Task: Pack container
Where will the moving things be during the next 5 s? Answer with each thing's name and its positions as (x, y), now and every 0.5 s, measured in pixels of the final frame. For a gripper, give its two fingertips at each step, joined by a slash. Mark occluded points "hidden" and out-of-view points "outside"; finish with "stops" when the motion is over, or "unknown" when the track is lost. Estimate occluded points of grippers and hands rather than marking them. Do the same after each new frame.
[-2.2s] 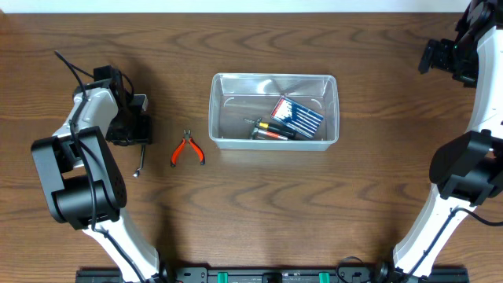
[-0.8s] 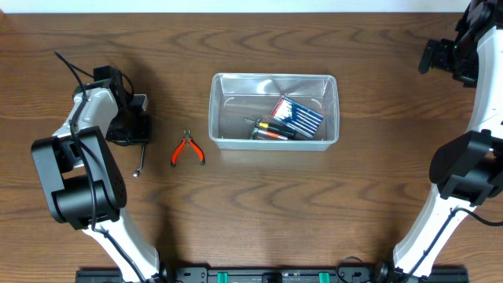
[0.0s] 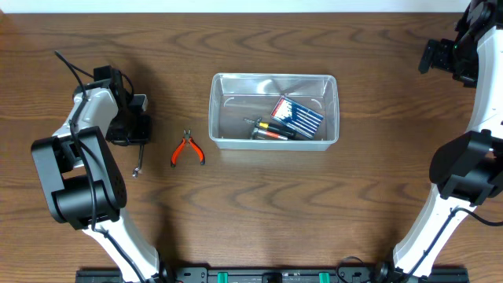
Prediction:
small metal wrench: (141, 149) (141, 149) (137, 135) (134, 121) (139, 116) (152, 113) (154, 110) hidden hidden hidden (215, 89)
robot's left gripper: (142, 141)/(144, 141) (143, 141)/(144, 141) (142, 137)/(142, 137) (134, 117)/(134, 117) (141, 116)/(141, 116) (154, 114)/(154, 114) (154, 111)/(154, 111) (151, 101)/(152, 102) (166, 85)/(167, 85) (190, 79)/(191, 79) (231, 88)/(231, 88)

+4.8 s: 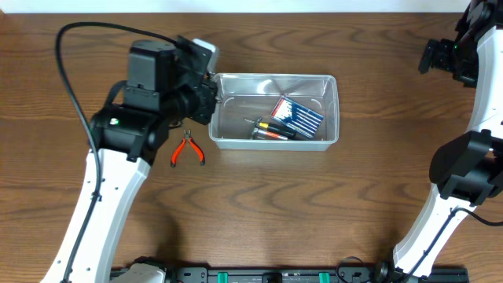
small metal wrench: (207, 85) (227, 96) (246, 108) (254, 113) (255, 113) (256, 115) (258, 119) (259, 122) stops
robot's left gripper: (216, 83)/(217, 83) (247, 95)/(248, 96) (250, 108)/(250, 108) (250, 113)/(251, 113) (250, 113)/(251, 113) (251, 118)/(251, 118) (258, 125)/(259, 125) (260, 123)/(261, 123) (252, 118)/(265, 124) (188, 59)/(224, 68) (124, 110)/(166, 105)

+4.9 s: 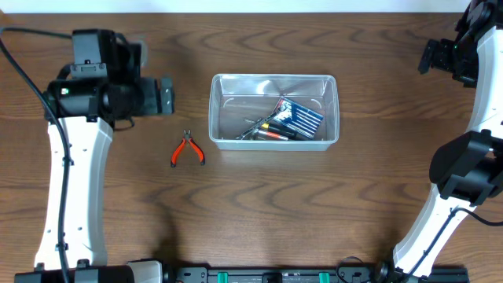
robot's left gripper: (129, 100)/(171, 98) (126, 139)/(165, 132) (137, 137)/(172, 135) (148, 142)/(181, 143) (155, 142)/(187, 146) (154, 145)/(186, 150) (154, 145)/(186, 150) (155, 144)/(188, 151) (153, 145)/(186, 153) (158, 146)/(181, 151) (164, 146)/(180, 149)

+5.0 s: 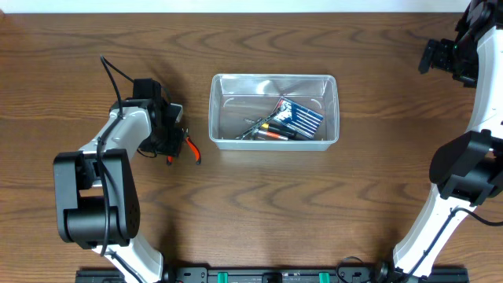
red-handled pliers: (184, 147) (183, 147) (183, 147) (183, 146) (183, 138) (173, 103) (200, 66) (256, 81) (273, 101) (264, 108) (255, 114)
robot's left gripper: (164, 146)/(179, 149) (175, 143)/(186, 146) (173, 146)/(180, 148) (176, 147)/(177, 147) (175, 142)/(176, 143) (164, 98)/(165, 98) (187, 64)/(188, 64) (263, 80)/(264, 80) (268, 106)/(268, 106) (251, 106)/(252, 106) (245, 108)/(246, 108)

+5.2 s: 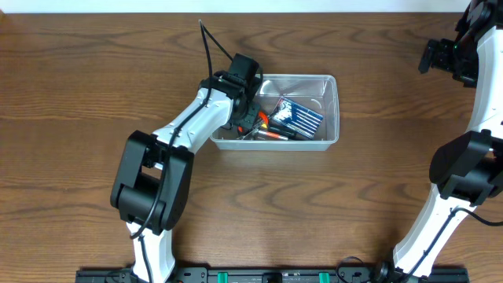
robot's left gripper: (244, 115)/(245, 116) (239, 113)/(250, 117) (234, 86)/(255, 94) (189, 68)/(225, 78) (133, 133)/(180, 141) (114, 197)/(167, 199) (114, 198)/(167, 199) (114, 177)/(168, 186) (104, 178)/(159, 182) (110, 170)/(159, 169) (124, 169)/(169, 172)

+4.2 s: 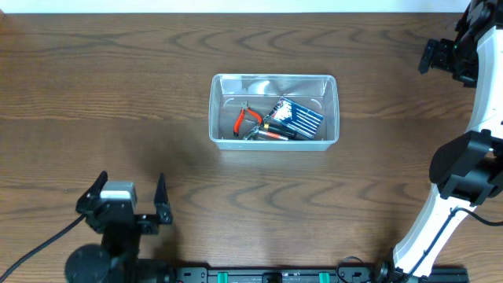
robot's left gripper: (109, 170)/(161, 171) (118, 170)/(165, 171) (127, 166)/(172, 169) (132, 165)/(174, 167) stops
robot's right gripper: (424, 71)/(464, 84) (424, 71)/(464, 84) (424, 71)/(464, 84) (424, 71)/(464, 84) (424, 71)/(464, 84) (424, 71)/(464, 84) (425, 69)/(466, 82) outside (420, 68)/(474, 77) (390, 128)/(437, 131) (376, 145)/(419, 146)

